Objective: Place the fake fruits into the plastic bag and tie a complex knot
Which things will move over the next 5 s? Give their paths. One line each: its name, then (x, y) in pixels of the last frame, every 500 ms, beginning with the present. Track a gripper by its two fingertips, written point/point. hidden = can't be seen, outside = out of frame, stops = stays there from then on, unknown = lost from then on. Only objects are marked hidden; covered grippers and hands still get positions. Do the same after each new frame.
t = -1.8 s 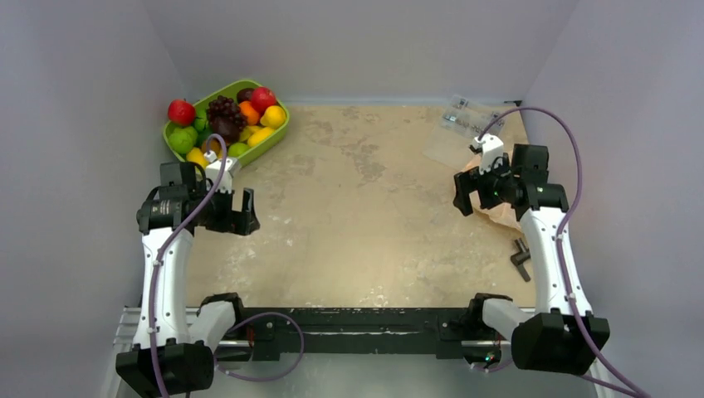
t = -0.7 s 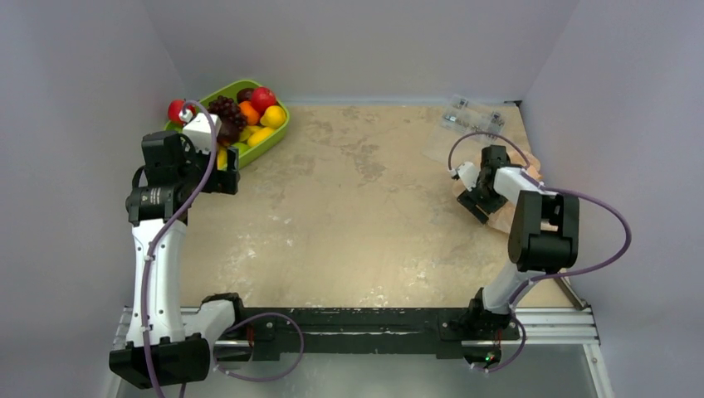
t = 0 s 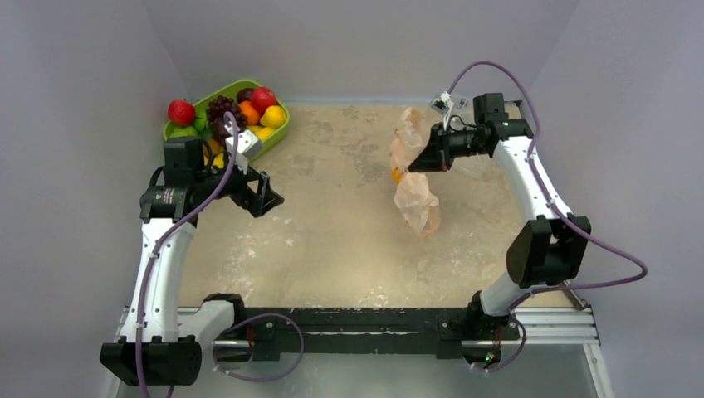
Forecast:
peach plastic bag with banana prints: (414, 176) (391, 211) (398, 209) (401, 200) (386, 218) (374, 236) (371, 237) (367, 229) (366, 214) (373, 221) (375, 219)
robot's left gripper: (261, 177)/(283, 198) (292, 201)/(304, 228) (333, 171)/(346, 191) (366, 170)/(374, 171) (315, 160)/(320, 160) (329, 183)/(349, 190) (337, 199)/(356, 211) (318, 211)/(318, 211) (317, 195)/(317, 195) (329, 204)/(329, 204) (329, 206)/(329, 206)
robot's right gripper: (409, 168)/(409, 168) (401, 209)/(401, 209) (416, 206)/(416, 206) (416, 198)/(416, 198) (407, 211)/(407, 211) (407, 259)/(402, 233) (391, 260)/(389, 230) (401, 257)/(401, 256) (403, 240)/(404, 216) (360, 197)/(369, 174) (351, 191)/(351, 191)

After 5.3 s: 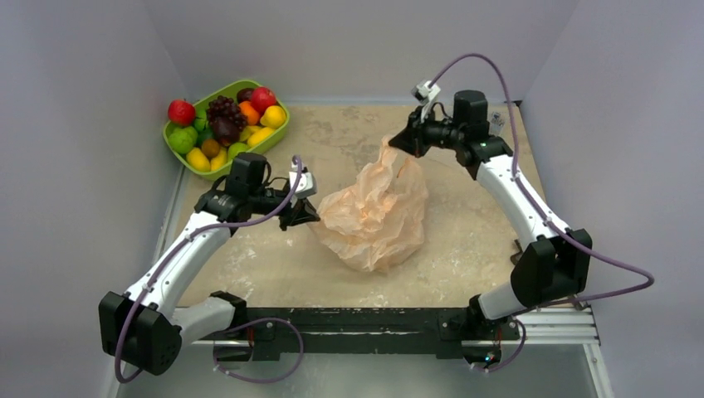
peach plastic bag with banana prints: (375, 214) (372, 194) (362, 198) (358, 193) (355, 191) (353, 196) (352, 205) (347, 210) (341, 202) (324, 173) (324, 226)
robot's left gripper: (320, 218)/(320, 218) (311, 220)/(311, 220) (308, 214)/(308, 214) (310, 210)/(310, 210) (304, 213)/(304, 213) (270, 173)/(289, 168) (335, 155)/(356, 156) (349, 165)/(371, 158) (375, 154)/(375, 154) (343, 107)/(343, 107) (350, 146)/(371, 146)
robot's right gripper: (388, 143)/(388, 143) (404, 102)/(404, 102) (400, 158)/(422, 143) (387, 237)/(403, 221) (393, 226)/(393, 226) (403, 220)/(403, 220) (394, 223)/(394, 223) (389, 226)/(389, 226) (394, 233)/(394, 233) (411, 260)/(411, 260) (406, 200)/(423, 182)

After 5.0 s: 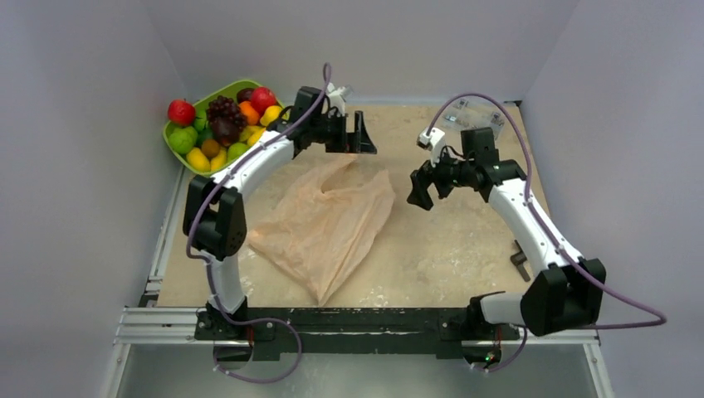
peach plastic bag with banana prints: (324, 225) (321, 238) (328, 233) (347, 220) (355, 210) (358, 200) (360, 194) (363, 199) (356, 204) (358, 200) (365, 188)
robot's left gripper: (354, 149)/(374, 149) (299, 154)/(320, 162) (316, 190)/(325, 195) (284, 181)/(284, 181) (269, 176)/(292, 169) (307, 225)/(326, 216) (293, 219)/(293, 219) (283, 204)/(304, 204) (275, 176)/(300, 172) (298, 170)/(298, 170) (297, 218)/(308, 240)
robot's right gripper: (406, 200)/(423, 180) (379, 222)/(399, 223) (374, 231)/(386, 233) (424, 204)/(424, 204) (415, 161)/(437, 159) (404, 226)/(416, 230) (431, 218)/(431, 218) (426, 171)/(448, 167) (375, 138)/(396, 135) (373, 138)/(373, 138) (386, 86)/(386, 86)

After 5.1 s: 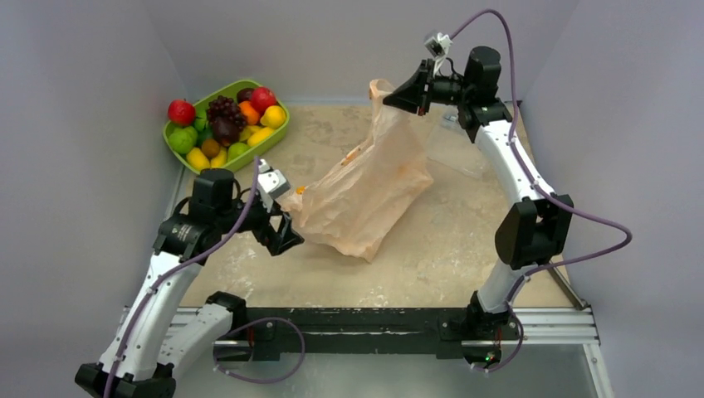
peach plastic bag with banana prints: (366, 185) (360, 202) (354, 200) (331, 200) (327, 201) (336, 202) (343, 202) (356, 207) (358, 205) (351, 205) (351, 212)
robot's left gripper: (286, 212)/(304, 237) (294, 159)/(315, 177) (324, 176)/(335, 186) (310, 191)/(310, 191) (317, 195)/(317, 195) (320, 194)/(320, 194) (275, 190)/(275, 190) (310, 197)/(310, 197) (318, 186)/(318, 186) (291, 144)/(306, 166) (326, 177)/(329, 203)
robot's right gripper: (383, 100)/(383, 100) (360, 130)/(360, 130) (359, 136)/(359, 136) (410, 102)/(414, 93) (377, 168)/(389, 149) (351, 191)/(366, 186) (419, 184)/(419, 184) (391, 181)/(409, 154) (375, 168)/(384, 137) (372, 154)/(372, 154) (373, 162)/(373, 162)

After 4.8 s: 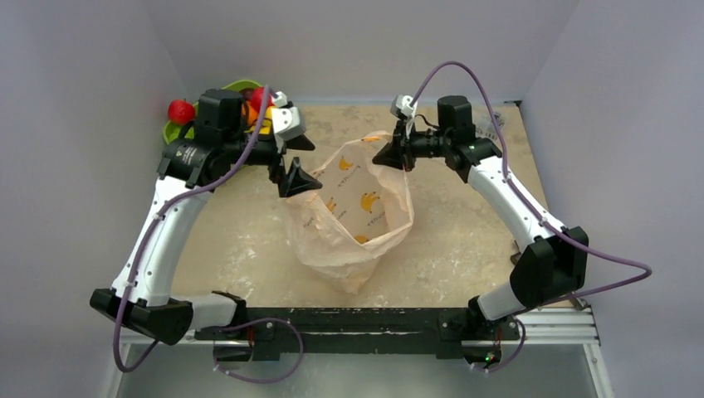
peach plastic bag with banana prints: (350, 211) (353, 213) (359, 205) (358, 199) (354, 203) (356, 211) (354, 215) (350, 211) (363, 193) (364, 172) (361, 166)
robot's left gripper: (314, 149)/(322, 183) (313, 221)/(312, 222) (289, 263)/(288, 269) (289, 168)/(309, 194) (321, 214)/(322, 214) (317, 201)/(317, 201) (320, 206)/(320, 206) (317, 196)/(317, 196) (330, 154)/(334, 161) (237, 105)/(262, 113) (182, 119)/(213, 118)
robot's right gripper: (373, 160)/(373, 160) (383, 156)/(383, 156) (391, 134)/(391, 134) (381, 123)/(381, 123) (385, 133)/(385, 133) (397, 161)/(413, 131) (386, 190)/(394, 159) (388, 179)/(388, 179) (380, 210)/(380, 210) (389, 191)/(389, 191) (394, 179)/(394, 179)

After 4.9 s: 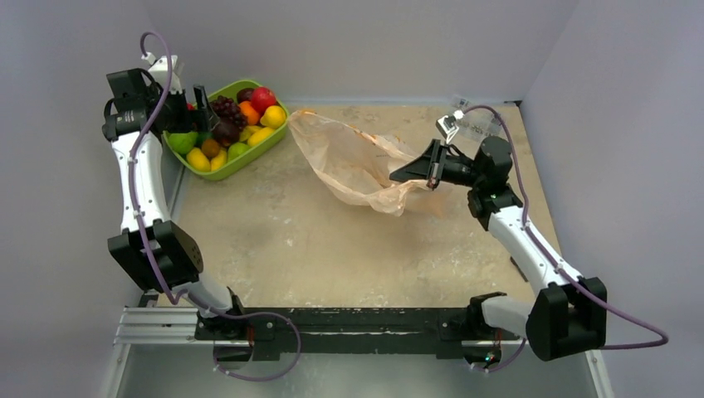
peach plastic bag with banana prints: (361, 165) (361, 169) (361, 173) (360, 172) (355, 172) (341, 178) (366, 164) (371, 156) (372, 154) (372, 156) (372, 175)
red fake apple: (181, 112) (181, 112) (181, 112) (182, 111) (197, 100) (288, 134) (345, 165) (365, 162) (362, 167) hidden hidden
robot's left gripper: (186, 120)/(217, 119) (170, 102)/(200, 107) (169, 101)/(196, 115) (173, 106)/(192, 116) (177, 86)/(198, 96) (285, 128)/(293, 156) (343, 150)/(350, 167) (357, 133)/(367, 157) (350, 129)/(346, 165) (360, 169)/(349, 196) (351, 203)/(349, 206)
robot's right gripper: (391, 176)/(391, 176) (398, 186)/(398, 186) (398, 190)/(398, 190) (397, 188)/(397, 188) (389, 187)/(389, 187) (383, 173)/(383, 173) (399, 177)/(399, 177) (399, 174)/(399, 174) (402, 171)/(402, 171) (402, 171)/(402, 171) (406, 162)/(406, 162)

